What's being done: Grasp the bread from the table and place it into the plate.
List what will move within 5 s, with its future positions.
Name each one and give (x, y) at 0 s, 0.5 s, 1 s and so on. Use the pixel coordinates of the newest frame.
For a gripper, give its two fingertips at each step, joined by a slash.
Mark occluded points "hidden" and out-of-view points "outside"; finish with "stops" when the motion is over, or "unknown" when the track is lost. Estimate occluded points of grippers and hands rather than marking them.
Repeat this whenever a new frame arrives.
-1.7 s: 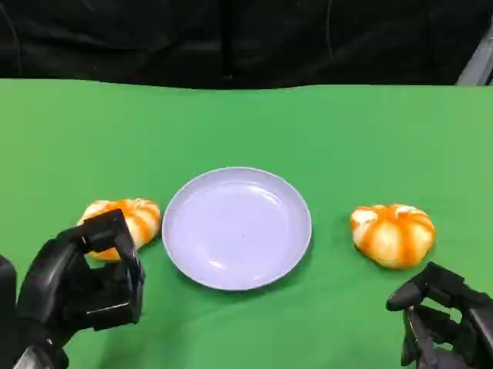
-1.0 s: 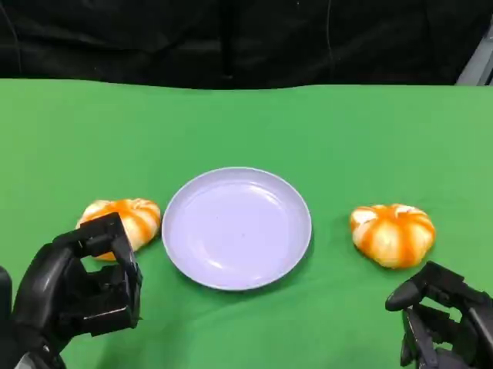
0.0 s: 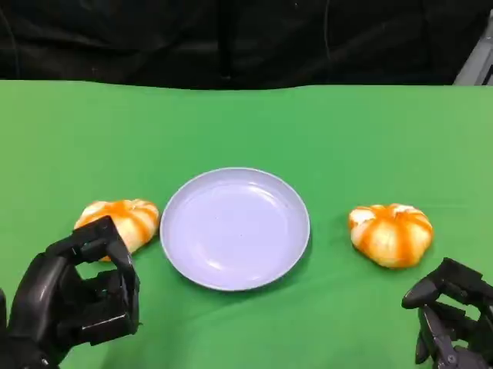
left gripper: (132, 305)/(135, 287) (128, 283)/(128, 251) (117, 264)/(126, 215) (90, 263)/(135, 189) (84, 279)/(136, 196) (92, 279)/(141, 196) (102, 270)/(145, 194) (110, 258)/(142, 196) (109, 258)/(140, 199) (109, 253)/(136, 202) (109, 248)/(127, 202)
right gripper: (419, 361)/(404, 304) (417, 362)/(402, 304) (415, 362)/(399, 305) (411, 363)/(394, 305) (406, 364)/(388, 306) stops

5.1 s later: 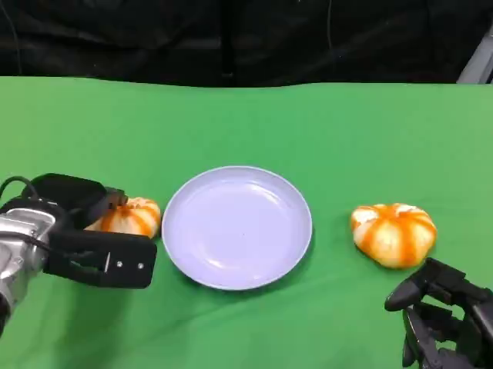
orange-striped ring bread: (119, 227) (120, 224) (120, 221) (120, 218) (120, 217) (120, 211) (120, 209) (122, 189) (136, 165) (164, 168) (201, 190)
left gripper: (109, 248)/(125, 202) (110, 243)/(124, 202) (112, 239)/(124, 202) (112, 236)/(123, 202) (113, 234)/(124, 201) (113, 229)/(125, 196) (113, 228)/(125, 194) (114, 212)/(125, 177) (126, 194)/(138, 157) (152, 200)/(168, 163) (183, 223)/(204, 189)

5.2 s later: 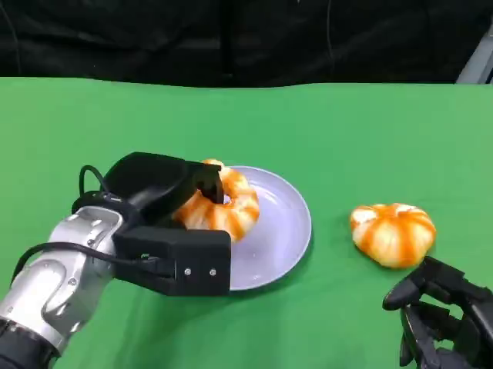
orange-striped ring bread: (216, 201) (228, 214) (239, 210) (240, 207) (241, 203) (242, 201) (243, 203) (243, 193) (241, 196) (239, 201) (236, 207)
left gripper: (196, 234)/(219, 201) (210, 248)/(230, 211) (218, 251)/(246, 203) (222, 250)/(247, 201) (226, 250)/(248, 199) (231, 250)/(248, 198) (238, 250)/(250, 198) (226, 221)/(246, 187) (221, 218)/(240, 189) (216, 221)/(234, 194) (212, 224)/(228, 198)
right gripper: (403, 364)/(384, 305) (400, 365)/(381, 307) (395, 366)/(376, 307) stops

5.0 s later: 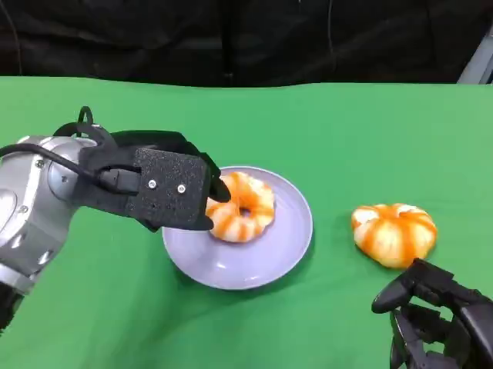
left gripper: (212, 224)/(228, 198) (214, 224)/(232, 197) (216, 224)/(236, 196) (216, 224)/(236, 196) (216, 224)/(236, 195) (218, 217)/(235, 177) (220, 210)/(234, 159) (220, 208)/(235, 159) (207, 222)/(208, 180) (192, 241)/(174, 205) (177, 259)/(139, 231)

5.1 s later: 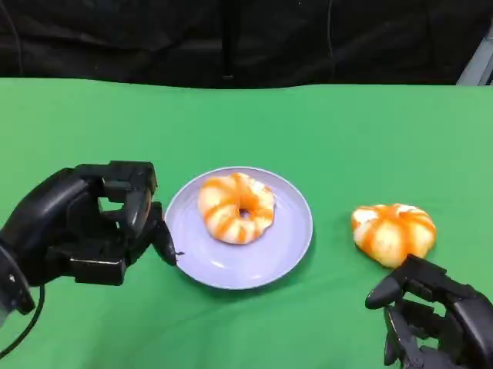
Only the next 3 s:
left gripper: (174, 263)/(132, 236) (163, 274)/(129, 242) (151, 285)/(126, 249) (140, 297)/(123, 255) (129, 330)/(116, 285) (123, 343)/(108, 301) (120, 342)/(104, 307)

